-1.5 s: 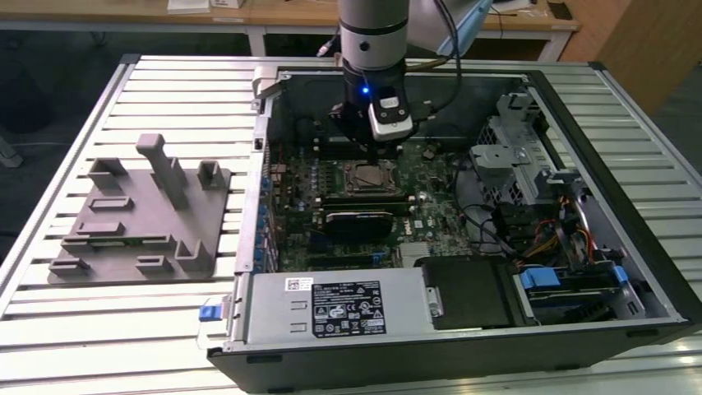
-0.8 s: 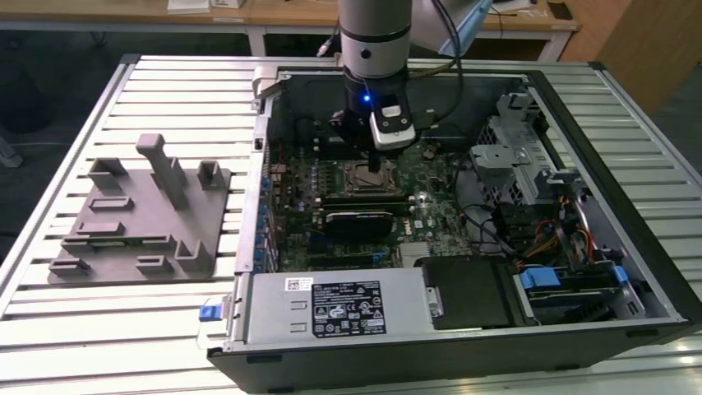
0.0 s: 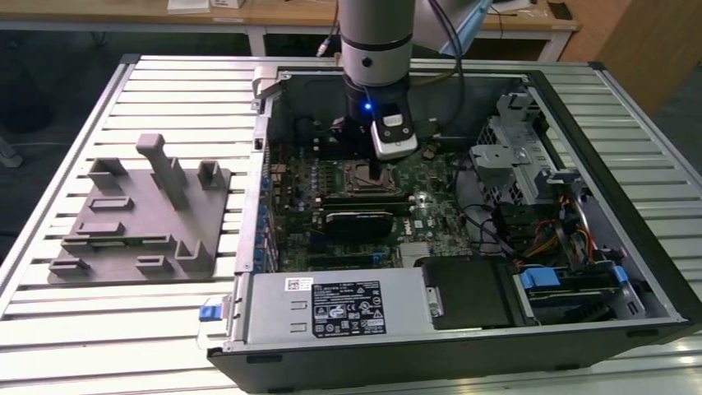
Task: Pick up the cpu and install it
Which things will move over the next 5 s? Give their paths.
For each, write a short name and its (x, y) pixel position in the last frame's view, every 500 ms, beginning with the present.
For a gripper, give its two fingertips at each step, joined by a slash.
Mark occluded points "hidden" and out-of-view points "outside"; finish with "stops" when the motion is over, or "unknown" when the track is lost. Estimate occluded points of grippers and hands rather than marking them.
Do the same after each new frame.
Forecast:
gripper: (375, 182)/(375, 182) (375, 186)/(374, 186) (374, 189)/(373, 189) (373, 190)/(372, 190) (372, 190)/(372, 190) (371, 191)/(371, 191) (364, 192)/(364, 192) (362, 193)/(362, 193) stops

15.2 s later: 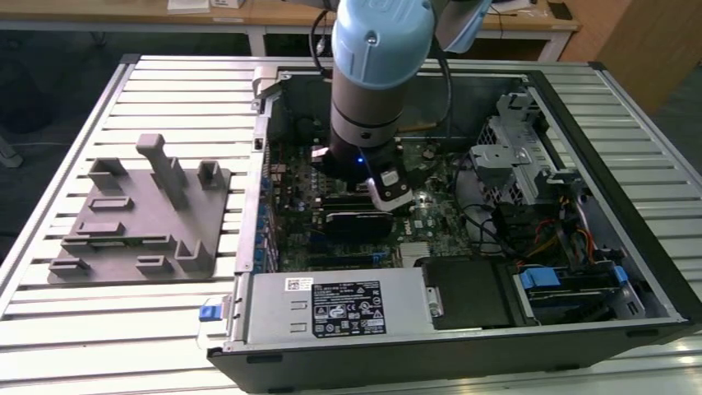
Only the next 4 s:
gripper: (351, 190)/(350, 190) (360, 190)/(360, 190) (364, 188)/(363, 188) (365, 185)/(365, 185) (366, 182)/(366, 182) stops

